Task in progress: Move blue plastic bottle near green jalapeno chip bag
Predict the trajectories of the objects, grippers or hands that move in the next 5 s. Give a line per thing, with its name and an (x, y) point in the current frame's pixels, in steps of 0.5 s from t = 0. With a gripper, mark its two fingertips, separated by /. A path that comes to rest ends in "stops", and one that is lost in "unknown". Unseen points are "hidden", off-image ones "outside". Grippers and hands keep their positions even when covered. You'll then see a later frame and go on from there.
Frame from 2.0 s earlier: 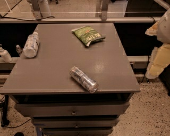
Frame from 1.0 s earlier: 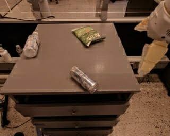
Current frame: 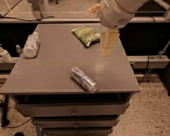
robot gripper: (86, 13)/(104, 59) (82, 12)/(103, 57) (73, 11)/(97, 52) (60, 16)/(90, 48) (51, 23)/(84, 45) (48, 24)/(83, 44) (37, 27)/(77, 41) (32, 31)/(72, 37) (29, 32)/(68, 32) (27, 32)/(65, 33) (26, 33)/(62, 37)

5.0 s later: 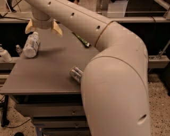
clear plastic bottle with blue label: (32, 45) (32, 45) (32, 45) (32, 45) (32, 45) (32, 45) (33, 45) (34, 44) (34, 42) (32, 39) (33, 38)
robot gripper: (26, 33)/(62, 37) (26, 36)/(61, 41) (25, 38)/(60, 44) (24, 39)/(58, 46) (23, 41)/(55, 46) (21, 42)/(52, 47) (26, 45)/(44, 48) (27, 44)/(43, 47) (27, 43)/(42, 46) (25, 41)/(41, 44) (25, 40)/(42, 42)

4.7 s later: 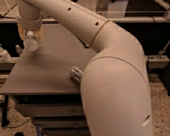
clear plastic bottle with blue label: (31, 39) (34, 38) (42, 33) (55, 27) (68, 24) (78, 22) (85, 22) (97, 23) (105, 28) (110, 34) (111, 37)
robot gripper: (23, 41)/(40, 44) (26, 39)/(43, 42) (35, 34)/(52, 37) (47, 28)/(64, 31) (60, 21)/(77, 27) (69, 16)/(86, 24) (77, 16)/(93, 25) (89, 17)/(104, 26) (98, 22)/(111, 31) (103, 28)/(116, 38) (104, 33)/(117, 41)

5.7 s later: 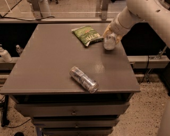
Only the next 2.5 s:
clear plastic bottle with blue label: (110, 40) (109, 41) (107, 40) (105, 40) stops
green jalapeno chip bag: (87, 35) (86, 35) (84, 34) (82, 34) stops
robot gripper: (103, 37)/(116, 44) (102, 38)/(114, 45) (100, 37)/(112, 44) (97, 33)/(112, 43) (96, 26)/(118, 41) (97, 15)/(125, 35)

